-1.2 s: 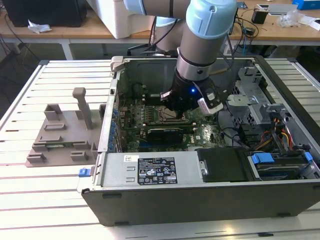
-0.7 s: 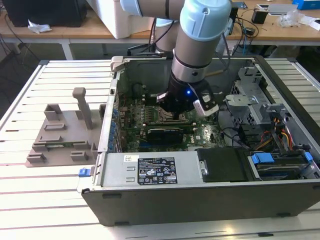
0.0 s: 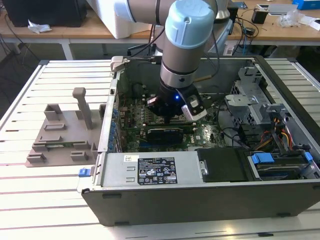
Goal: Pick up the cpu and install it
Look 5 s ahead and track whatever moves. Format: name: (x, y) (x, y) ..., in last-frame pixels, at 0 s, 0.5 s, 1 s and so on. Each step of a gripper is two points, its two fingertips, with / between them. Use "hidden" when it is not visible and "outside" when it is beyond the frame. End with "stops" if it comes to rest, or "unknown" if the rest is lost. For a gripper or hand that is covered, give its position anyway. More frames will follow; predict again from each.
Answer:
gripper: (166, 121)/(166, 121) (162, 122)/(161, 122) (158, 122)/(158, 122) (157, 121)/(156, 121) (156, 120)/(156, 120) (157, 116)/(156, 116) (161, 113)/(161, 113) (166, 110)/(166, 110) (170, 112)/(170, 112) (173, 114)/(173, 114) (174, 105)/(174, 105)

